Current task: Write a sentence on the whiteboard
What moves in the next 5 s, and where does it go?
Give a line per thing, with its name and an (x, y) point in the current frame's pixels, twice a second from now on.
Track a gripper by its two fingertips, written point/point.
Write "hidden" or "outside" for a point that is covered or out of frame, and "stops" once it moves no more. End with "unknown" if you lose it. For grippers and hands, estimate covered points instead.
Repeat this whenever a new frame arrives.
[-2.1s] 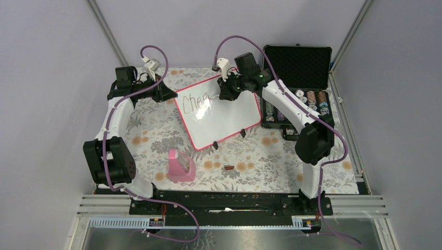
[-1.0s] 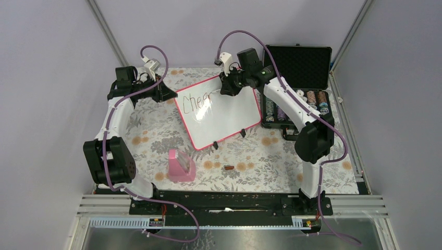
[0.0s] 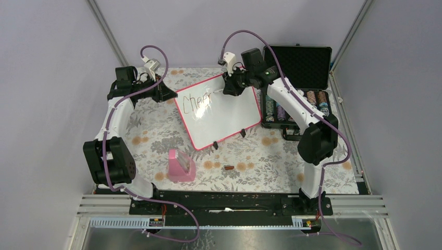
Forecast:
robot's right gripper: (224, 92)/(225, 91) (223, 91)/(224, 90) (223, 93)/(223, 92) (224, 96)/(224, 95) (226, 99)/(226, 98) (224, 102)/(224, 102) (220, 101)/(220, 100) (227, 95)/(228, 95) stops

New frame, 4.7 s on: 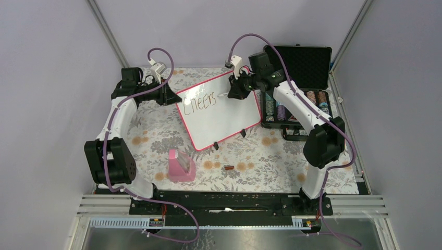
white marker pen: (228, 94) (228, 95) (231, 93) (233, 91) (231, 85) (230, 86) (230, 90) (231, 94) (232, 96) (233, 95) (236, 91)
robot's right gripper: (229, 96)/(229, 95) (229, 96)/(230, 95) (233, 94)/(233, 93) (234, 93)/(234, 92) (232, 87)/(233, 86) (231, 87)/(231, 86) (231, 90)/(231, 89) (232, 97)/(232, 96) (233, 98)/(234, 98) (235, 97)/(235, 96) (237, 93)/(238, 92)

